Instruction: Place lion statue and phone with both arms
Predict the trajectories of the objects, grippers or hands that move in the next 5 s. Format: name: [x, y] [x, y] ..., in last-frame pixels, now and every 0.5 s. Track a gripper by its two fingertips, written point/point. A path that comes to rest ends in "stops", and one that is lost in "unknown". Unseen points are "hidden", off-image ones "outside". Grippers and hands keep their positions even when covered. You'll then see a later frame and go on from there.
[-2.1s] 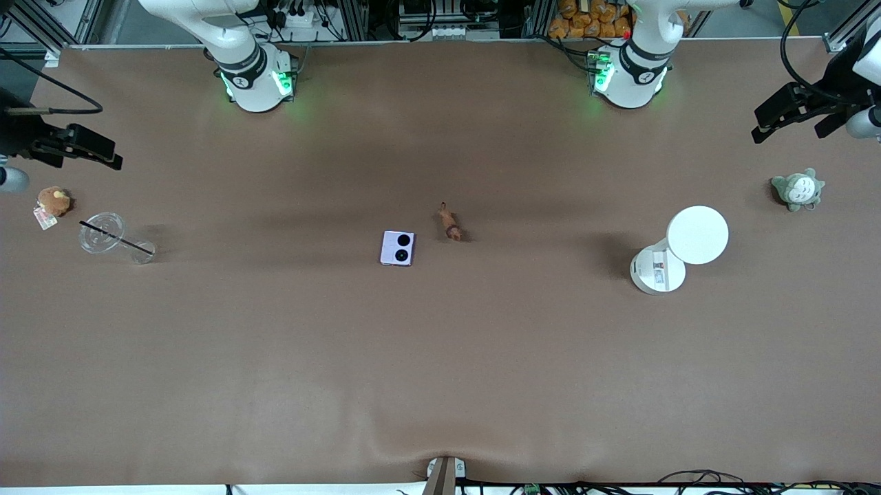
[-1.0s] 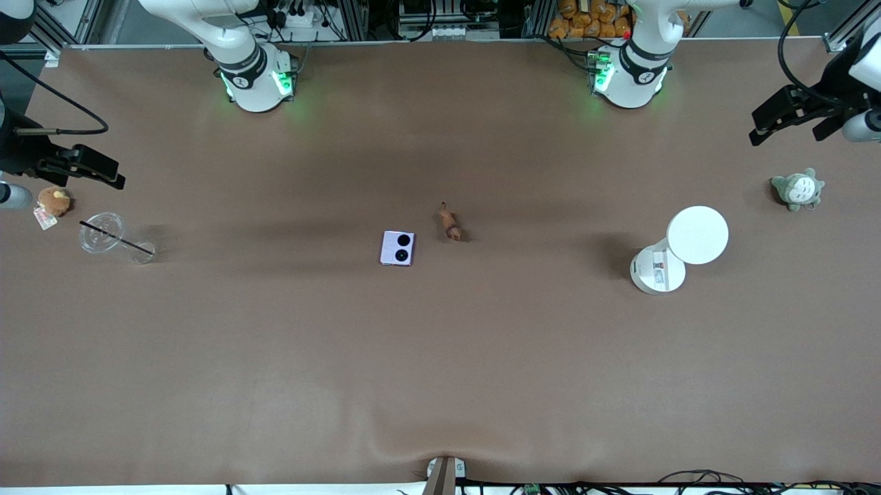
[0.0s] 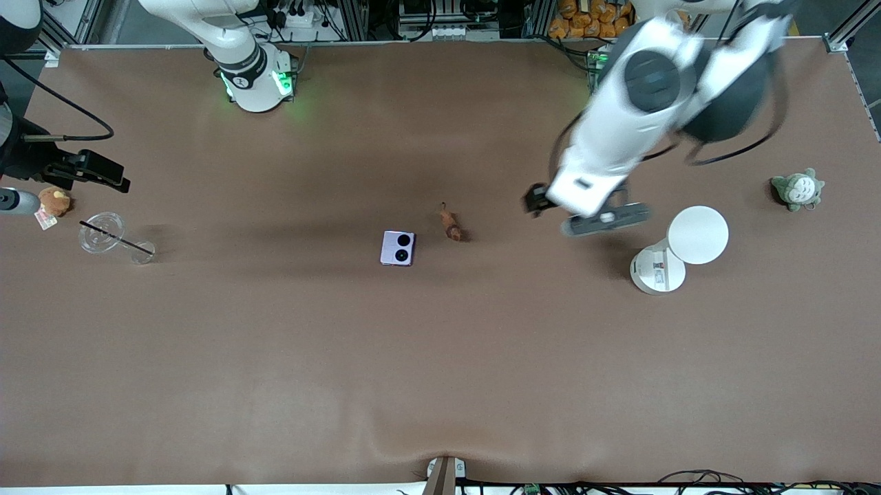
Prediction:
small brown lion statue: [450, 224] hidden hidden hidden hidden hidden hidden hidden hidden hidden [615, 264]
lavender folded phone: [398, 247] [398, 247] [398, 247] [398, 247] [398, 247] [398, 247] [398, 247] [398, 247] [398, 247] [397, 247] [378, 240]
robot's left gripper: [535, 215]/[581, 205] [457, 238]/[490, 218] [440, 237]/[464, 219] [458, 250]/[470, 243] [526, 275]/[541, 271] [578, 276]/[593, 274] [606, 277]/[621, 277] [605, 277]/[626, 276] [590, 271]/[630, 268] [605, 256]/[652, 248] [647, 243]/[701, 230]
robot's right gripper: [75, 185]/[127, 187] [78, 188]/[129, 190] [80, 189]/[131, 191] [104, 193]/[153, 193] [184, 196]/[232, 194] [295, 213]/[336, 210] [348, 233]/[385, 233] [365, 250]/[400, 251] [379, 253]/[413, 254] [380, 255]/[412, 257] [369, 245]/[399, 247]

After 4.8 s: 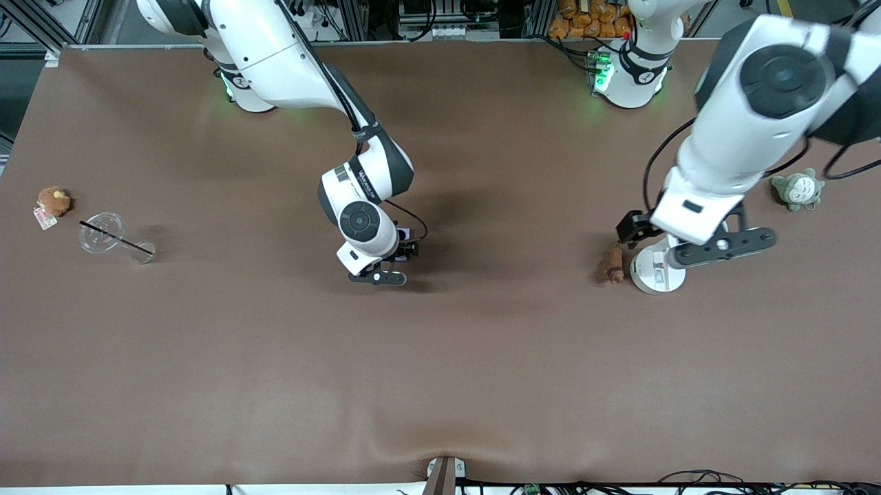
lavender folded phone: [395, 245] [336, 231] [259, 243] [199, 251] [190, 260] stops
robot's left gripper: [633, 245]/[686, 233] [678, 237]/[732, 225] [761, 191]/[819, 182] [768, 132]/[825, 125] [755, 127]/[815, 121] [753, 138]/[812, 133] stops
robot's right gripper: [378, 250]/[407, 252] [314, 241]/[347, 244] [242, 254]/[274, 253] [186, 262]/[214, 260] [165, 271]/[192, 269] [172, 274]/[198, 272] [165, 268]/[196, 267] [146, 270]/[178, 267] [73, 281]/[115, 273] [51, 283]/[101, 271] [18, 287]/[76, 277]

